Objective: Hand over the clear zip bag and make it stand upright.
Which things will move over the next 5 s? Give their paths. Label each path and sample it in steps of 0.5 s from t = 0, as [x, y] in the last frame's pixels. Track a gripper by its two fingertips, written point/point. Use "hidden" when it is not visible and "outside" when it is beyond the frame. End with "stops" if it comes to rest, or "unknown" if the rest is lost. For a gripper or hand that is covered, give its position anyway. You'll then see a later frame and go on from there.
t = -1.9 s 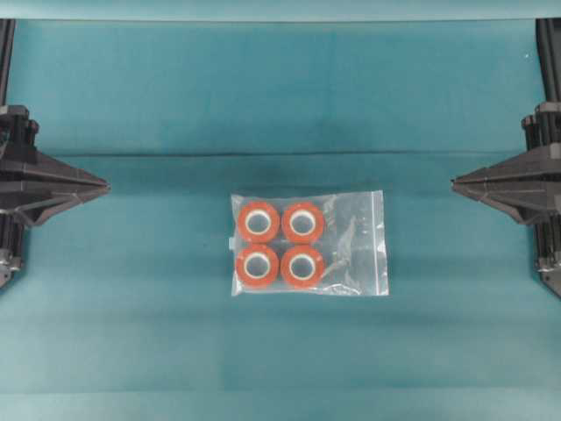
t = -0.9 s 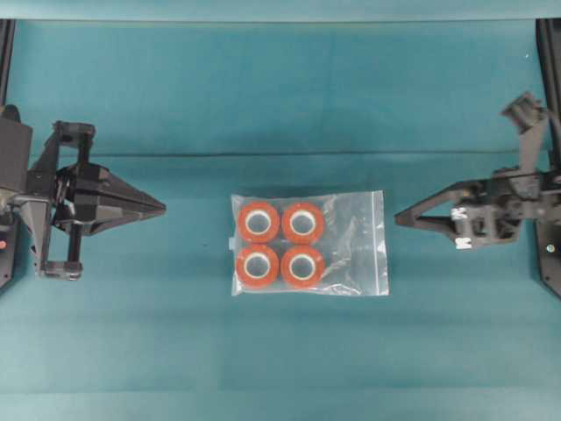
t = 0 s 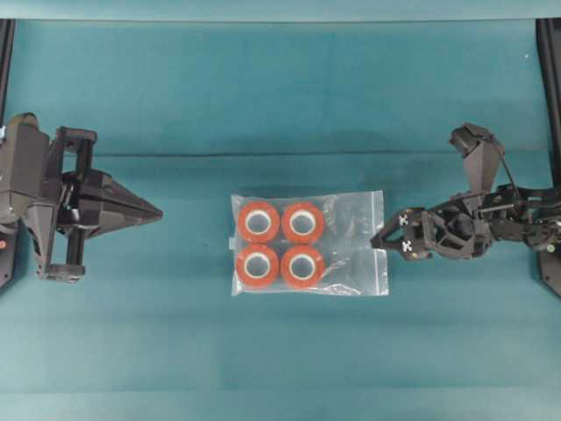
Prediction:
clear zip bag with orange tape rolls: [309, 244] [309, 244] [309, 244] [309, 244] [308, 244] [305, 244] [303, 246] [297, 246] [290, 239] [290, 226] [299, 203]
robot's left gripper: [161, 210]/[161, 210] [162, 210]/[162, 210] [162, 210]/[162, 210] [162, 209]/[162, 209] [162, 210]/[162, 210] [166, 189]/[166, 189] [164, 186]/[163, 187] [162, 157]/[160, 222] [156, 170]/[155, 233] [150, 168]/[148, 231] [149, 168]/[146, 231]
robot's right gripper: [367, 241]/[400, 242] [371, 229]/[405, 235] [343, 237]/[379, 242] [332, 238]/[367, 244] [348, 239]/[359, 241] [354, 244]/[357, 245] [351, 248]/[353, 248] [342, 246]/[345, 246] [317, 229]/[319, 227] [306, 210]/[308, 207] [297, 184]/[299, 181]

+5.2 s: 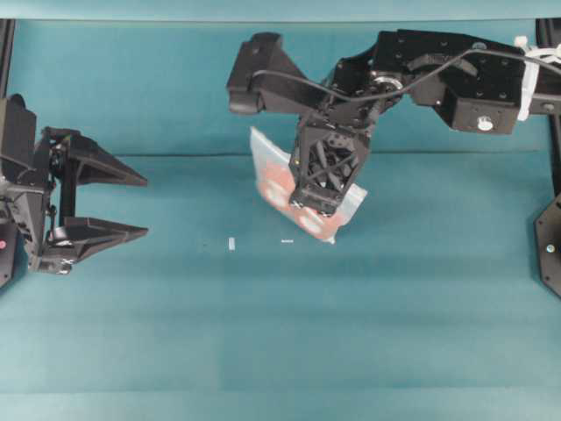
clear zip bag with orange tape rolls: [304, 190] [296, 194] [294, 207] [294, 211] [294, 216] [294, 219] stops
robot's left gripper: [149, 168]/[146, 231] [149, 169]/[147, 231] [149, 167]/[147, 229] [149, 166]/[148, 228] [149, 166]/[148, 228] [149, 164]/[148, 226] [148, 165]/[148, 226] [163, 175]/[163, 234] [205, 179]/[209, 233] [245, 186]/[251, 238] [265, 205]/[268, 259]
robot's right gripper: [295, 180]/[296, 176] [295, 180]/[295, 176] [294, 198]/[294, 194] [295, 205]/[294, 201] [295, 212]/[294, 208] [293, 217]/[292, 213] [292, 218]/[292, 214] [289, 217]/[288, 213] [288, 216]/[288, 212] stops

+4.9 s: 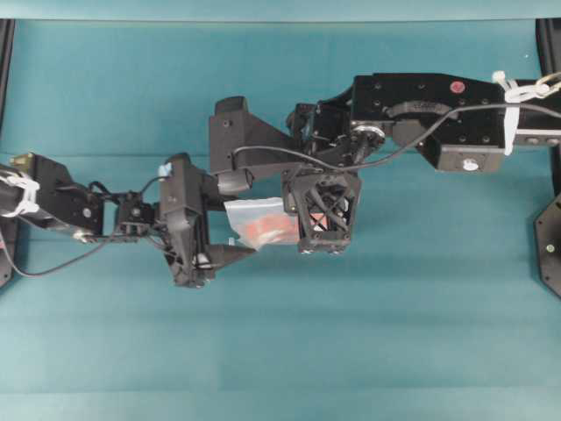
clear zip bag with orange tape rolls: [292, 221] [293, 220] [292, 220] [290, 219] [288, 217] [286, 216] [284, 215] [278, 216] [277, 217] [280, 218] [281, 218]
robot's left gripper: [262, 202]/[265, 256] [251, 205]/[253, 259] [279, 207]/[282, 262] [293, 202]/[298, 254] [294, 220]/[295, 237] [294, 224]/[295, 240] [294, 226]/[294, 242] [291, 226]/[291, 242] stops
robot's right gripper: [289, 213]/[288, 208] [290, 212]/[289, 208] [290, 212]/[289, 208] [288, 212]/[288, 208] [288, 212]/[288, 208] [286, 212]/[286, 207] [288, 224]/[288, 200] [302, 230]/[309, 172] [325, 215]/[334, 157] [346, 208]/[355, 150] [359, 206]/[367, 148]

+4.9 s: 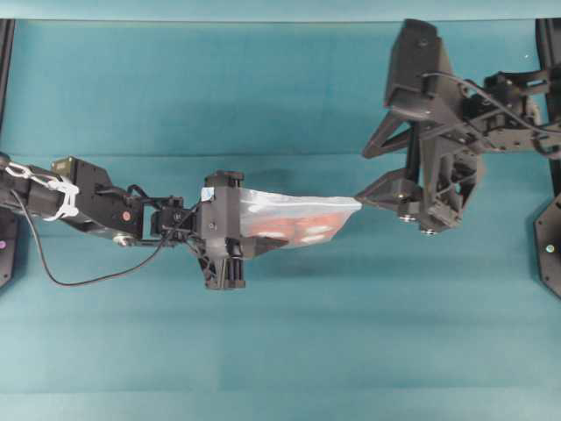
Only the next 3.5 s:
robot's right gripper: [358, 207]/[366, 149] [367, 207]/[374, 149] [368, 210]/[375, 152] [369, 212]/[375, 153] [369, 212]/[375, 153] [369, 212]/[375, 153] [365, 213]/[371, 154] [365, 216]/[370, 156]

